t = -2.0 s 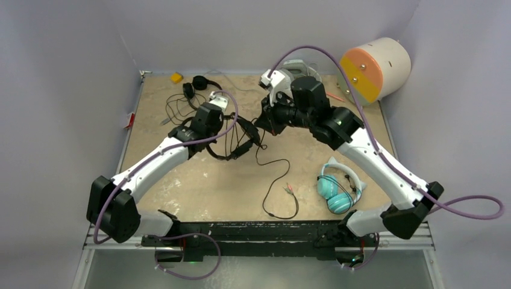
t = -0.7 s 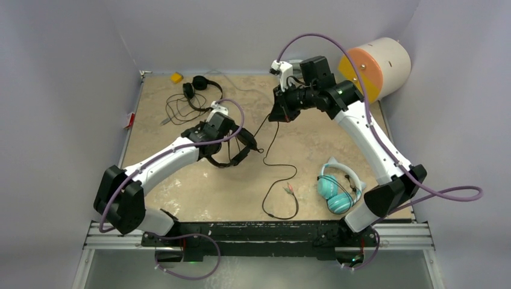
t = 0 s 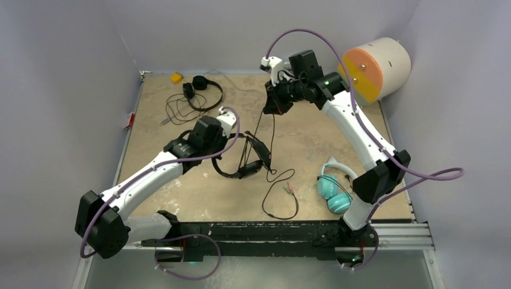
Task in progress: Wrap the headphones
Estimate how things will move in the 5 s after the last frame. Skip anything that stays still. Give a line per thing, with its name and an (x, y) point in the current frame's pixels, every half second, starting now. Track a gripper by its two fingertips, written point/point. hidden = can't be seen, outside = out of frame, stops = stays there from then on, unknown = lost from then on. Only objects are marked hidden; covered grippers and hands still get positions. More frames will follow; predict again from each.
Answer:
black headset with cable: (245, 157) (248, 166) (247, 159) (246, 152) (245, 142) (241, 126) (238, 119) (237, 120) (237, 125) (239, 134) (239, 141)
robot's left gripper: (222, 147)/(223, 148) (230, 152)/(231, 154) (227, 153)/(228, 154) (225, 146)/(226, 147) (218, 138)/(220, 138) (215, 129)/(216, 130) (214, 122)/(216, 122) (213, 120)/(215, 120) (217, 124)/(219, 124) (219, 127)/(220, 127) (219, 131)/(221, 131)
robot's right gripper: (266, 110)/(266, 110) (258, 120)/(258, 120) (257, 135)/(258, 134) (258, 146)/(261, 144) (259, 155)/(264, 151) (259, 167)/(264, 162) (255, 177)/(260, 170) (257, 171)/(267, 162) (263, 153)/(277, 147) (261, 151)/(277, 145) (277, 138)/(297, 141)

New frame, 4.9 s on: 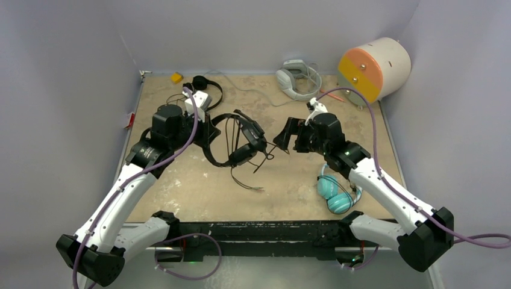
black headset with cable: (240, 141) (239, 142) (239, 144) (240, 136) (240, 126) (239, 117) (237, 111) (235, 108) (228, 101) (221, 95) (223, 125)
robot's left gripper: (219, 130)/(220, 131) (219, 132)/(220, 132) (218, 134)/(220, 135) (218, 134)/(220, 135) (217, 126)/(219, 126) (213, 111)/(215, 112) (213, 108)/(215, 109) (212, 107)/(214, 108) (201, 98)/(203, 98) (190, 98)/(192, 98) (193, 121)/(195, 121)
robot's right gripper: (275, 140)/(294, 141) (283, 136)/(302, 134) (277, 155)/(284, 141) (273, 153)/(273, 153) (278, 176)/(278, 168) (268, 169)/(277, 155) (244, 172)/(256, 162) (232, 187)/(243, 180) (231, 196)/(231, 196) (236, 195)/(236, 195) (244, 147)/(244, 147)

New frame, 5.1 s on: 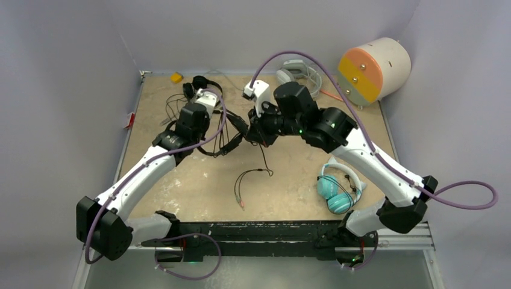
black headset with cable: (224, 134) (233, 145) (238, 154) (242, 161) (248, 148) (254, 119) (255, 107) (255, 104) (249, 92) (234, 81) (231, 99)
robot's left gripper: (196, 124)/(198, 125) (207, 129)/(209, 130) (219, 139)/(220, 140) (222, 145)/(224, 146) (228, 131)/(230, 132) (230, 109)/(231, 110) (228, 104)/(230, 105) (228, 99)/(230, 99) (217, 86)/(219, 86) (203, 80)/(205, 81) (198, 97)/(200, 97)
robot's right gripper: (247, 136)/(247, 136) (265, 117)/(265, 117) (255, 117)/(255, 117) (252, 130)/(253, 130) (255, 136)/(261, 131) (251, 148)/(259, 139) (233, 161)/(244, 156) (223, 162)/(231, 159) (229, 182)/(229, 182) (232, 197)/(232, 197) (239, 176)/(239, 176)

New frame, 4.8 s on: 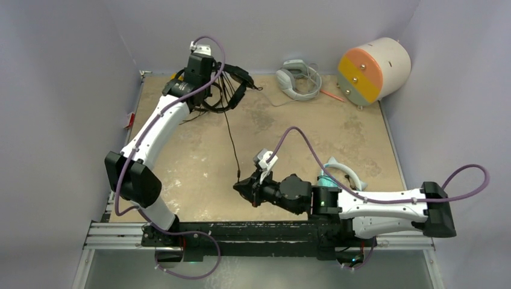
black headset with cable: (228, 87) (235, 123) (239, 151) (243, 158) (248, 164) (249, 167) (250, 169) (250, 168) (251, 167) (252, 165) (251, 162)
robot's left gripper: (198, 88)/(200, 88) (206, 115)/(208, 116) (211, 136)/(213, 137) (220, 143)/(222, 144) (229, 150)/(231, 151) (231, 153)/(232, 155) (234, 156)/(235, 157) (238, 158)/(240, 159) (233, 155)/(235, 156) (234, 151)/(235, 152) (232, 151)/(234, 152)
robot's right gripper: (234, 185)/(234, 185) (256, 142)/(256, 142) (270, 119)/(270, 119) (269, 114)/(269, 114) (262, 116)/(262, 116) (259, 126)/(259, 126) (254, 142)/(254, 142) (250, 129)/(250, 129) (255, 131)/(255, 131) (263, 98)/(263, 98) (266, 111)/(266, 111)

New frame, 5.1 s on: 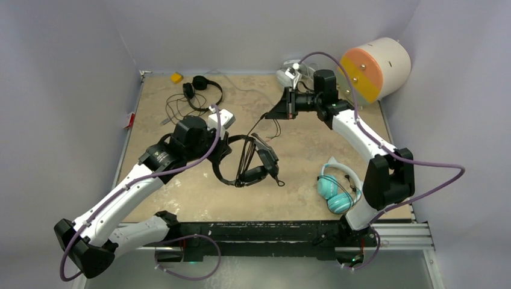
black headset with cable: (250, 161) (253, 157) (256, 158) (257, 154) (259, 147) (261, 130) (261, 122) (261, 119) stops
robot's left gripper: (231, 150)/(232, 151) (233, 145)/(234, 145) (239, 164)/(240, 164) (241, 165)/(243, 166) (244, 141)/(246, 142) (246, 126)/(247, 127) (242, 118)/(244, 118) (242, 116)/(243, 116) stops
robot's right gripper: (266, 116)/(266, 116) (262, 145)/(262, 145) (268, 170)/(268, 170) (265, 172)/(266, 172) (258, 150)/(260, 150) (261, 133)/(271, 128) (269, 128)/(271, 128) (266, 130)/(276, 128) (261, 123)/(271, 122) (263, 121)/(271, 119) (257, 120)/(263, 119)

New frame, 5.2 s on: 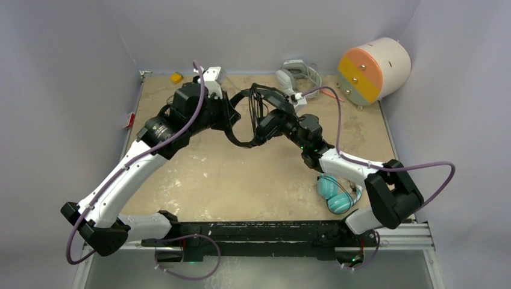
black headset with cable: (259, 116) (252, 108) (239, 131) (237, 142) (239, 148) (241, 154) (243, 158) (246, 159) (248, 157) stops
robot's left gripper: (238, 115)/(240, 115) (230, 113)/(231, 112) (216, 144)/(217, 143) (218, 153)/(219, 152) (223, 159)/(224, 159) (224, 162)/(226, 162) (227, 164)/(229, 163) (227, 165)/(229, 165) (226, 164)/(228, 164) stops
robot's right gripper: (257, 119)/(260, 118) (260, 136)/(260, 136) (255, 163)/(255, 163) (244, 174)/(244, 174) (236, 177)/(237, 177) (234, 175)/(236, 175) (230, 167)/(234, 167) (235, 159)/(239, 158) (260, 175)/(267, 174) (256, 176)/(263, 175) (253, 176)/(260, 175)

